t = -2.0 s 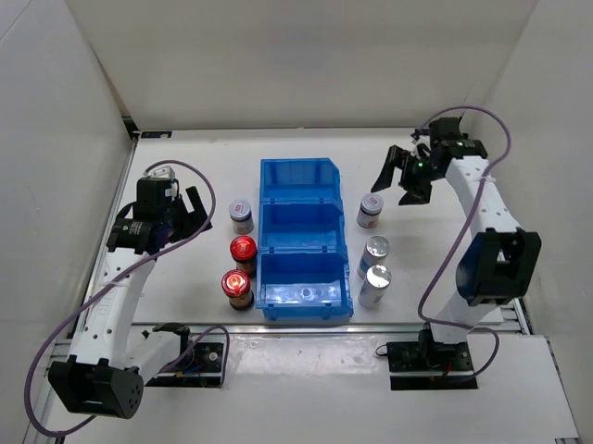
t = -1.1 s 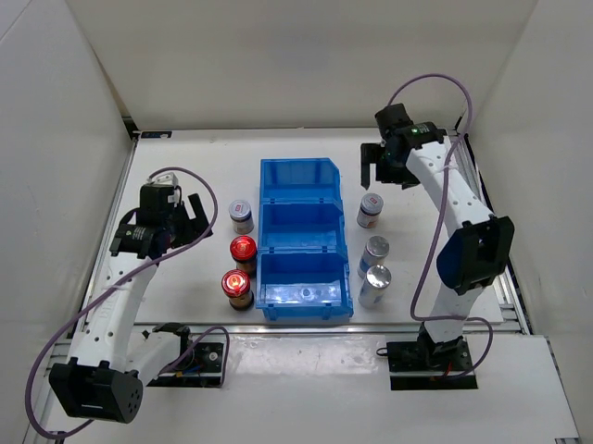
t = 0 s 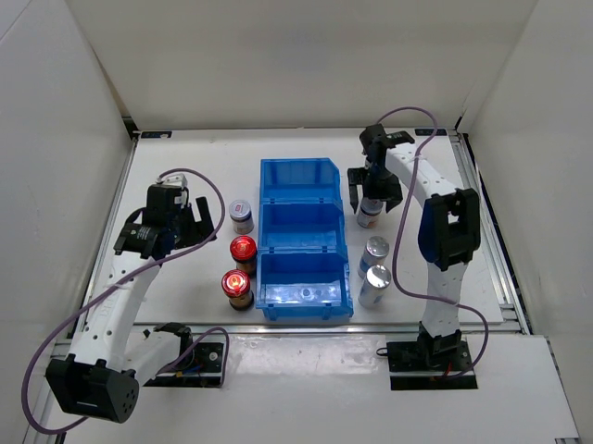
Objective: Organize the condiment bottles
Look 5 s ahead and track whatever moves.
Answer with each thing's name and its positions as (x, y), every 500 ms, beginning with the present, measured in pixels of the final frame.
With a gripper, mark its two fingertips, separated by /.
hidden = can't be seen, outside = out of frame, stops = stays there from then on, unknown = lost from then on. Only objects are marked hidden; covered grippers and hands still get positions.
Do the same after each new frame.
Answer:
small white-lidded jar: (370, 210) (366, 205) (367, 203) (367, 203) (370, 192) (329, 158) (319, 181) (323, 185) stops
robot's left gripper: (181, 239)/(213, 232) (181, 240)/(212, 233) (182, 240)/(213, 234) (182, 237)/(214, 230) (183, 237)/(214, 231) (185, 236)/(216, 230) (185, 237)/(216, 231) (187, 238)/(218, 232) (200, 221)/(229, 215) (223, 207)/(249, 203) (233, 212)/(256, 209)
robot's right gripper: (357, 212)/(386, 211) (369, 208)/(378, 208) (358, 191)/(388, 192) (356, 199)/(380, 199) (360, 185)/(381, 187) (318, 151)/(338, 152) (309, 180)/(328, 179) (309, 186)/(337, 184) (313, 152)/(344, 152) (342, 139)/(374, 142) (359, 137)/(390, 143)

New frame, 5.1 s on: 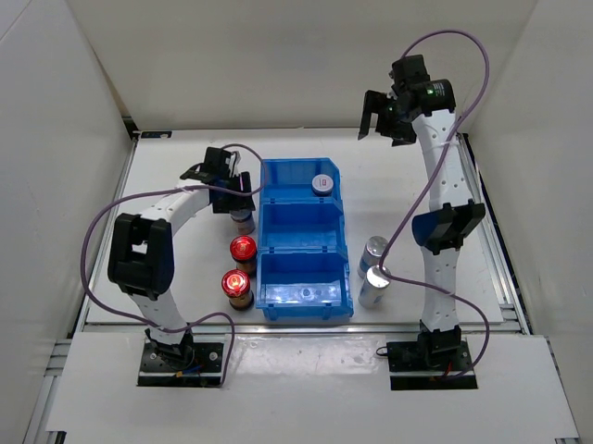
small white-lidded jar: (243, 217) (236, 176) (285, 179) (286, 187) (287, 190) (287, 191) (287, 191) (287, 191) (287, 189) stops
tall silver-capped shaker: (372, 256) (372, 256) (372, 256) (372, 256) (372, 256) (372, 256) (372, 253) (360, 211) (322, 203) (320, 214) (319, 207)
robot's left gripper: (234, 212)/(254, 209) (220, 185)/(242, 182) (276, 166)/(298, 168) (278, 188)/(298, 188) (272, 166)/(299, 165) (210, 162)/(243, 158) (207, 200)/(239, 198) (205, 210)/(237, 209) (204, 214)/(236, 213) stops
robot's right gripper: (360, 138)/(392, 144) (368, 138)/(399, 146) (373, 142)/(404, 149) (381, 151)/(415, 159) (370, 213)/(405, 216) (371, 258)/(405, 260) (364, 257)/(391, 257) (349, 212)/(372, 210) (310, 217)/(330, 212) (312, 220)/(334, 213) (309, 191)/(341, 183)

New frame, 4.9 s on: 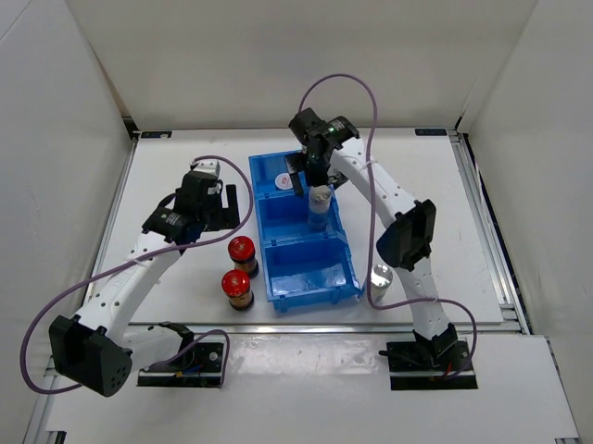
tall silver-capped shaker: (376, 285) (376, 285) (377, 285) (380, 271) (350, 194) (321, 196) (293, 207) (289, 211) stops
robot's left gripper: (203, 218)/(235, 217) (203, 222)/(235, 220) (204, 222)/(235, 220) (203, 222)/(235, 220) (203, 222)/(235, 220) (204, 222)/(236, 221) (203, 222)/(235, 220) (211, 225)/(242, 224) (222, 228)/(252, 229) (225, 241)/(254, 242) (232, 244)/(254, 246)
robot's right gripper: (303, 196)/(334, 188) (357, 251)/(393, 247) (368, 288)/(401, 286) (369, 281)/(393, 280) (340, 195)/(365, 192) (278, 195)/(299, 186) (281, 209)/(301, 200) (283, 214)/(305, 205) (267, 185)/(297, 175) (275, 162)/(308, 153) (281, 164)/(314, 156)

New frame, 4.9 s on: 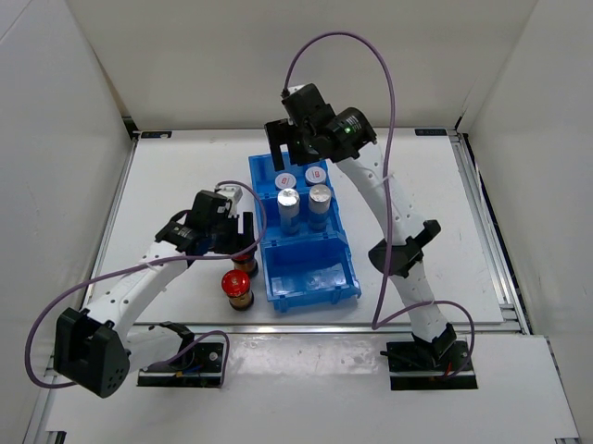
red-lidded sauce jar: (244, 256) (231, 252) (272, 231) (310, 240) (330, 263) (330, 259) stops
red-lidded sauce jar: (237, 290) (237, 290) (237, 290) (237, 290) (237, 290) (237, 290) (237, 290) (238, 286) (239, 271) (288, 239) (294, 264)
robot's left gripper: (230, 245)/(256, 247) (220, 238)/(245, 240) (247, 183)/(273, 191) (310, 217)/(330, 230) (333, 240)/(351, 254) (327, 235)/(348, 251) (264, 224)/(296, 233) (218, 283)/(251, 280) (222, 278)/(249, 276) (270, 231)/(298, 236) (280, 261)/(304, 272)
robot's right gripper: (278, 163)/(312, 155) (294, 158)/(328, 151) (324, 161)/(361, 157) (384, 173)/(424, 178) (386, 173)/(426, 176) (378, 176)/(417, 177) (376, 175)/(415, 176) (372, 185)/(410, 186) (372, 191)/(409, 191) stops

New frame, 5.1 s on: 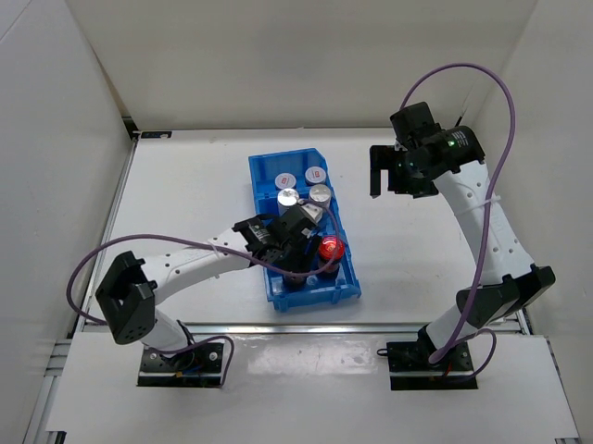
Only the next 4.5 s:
robot's left gripper: (285, 259)/(308, 270) (285, 208)/(317, 220) (172, 166)/(208, 157) (171, 185)/(203, 177) (144, 202)/(170, 180) (166, 223)/(195, 215) (178, 222)/(207, 219) (185, 214)/(213, 214) stops
robot's right gripper: (375, 194)/(413, 194) (375, 193)/(412, 194) (386, 201)/(425, 202) (395, 207)/(435, 208) (396, 215)/(436, 217) (399, 219)/(440, 221) (404, 218)/(445, 221) (404, 218)/(445, 221) (405, 226)/(446, 228) (407, 228)/(448, 229)

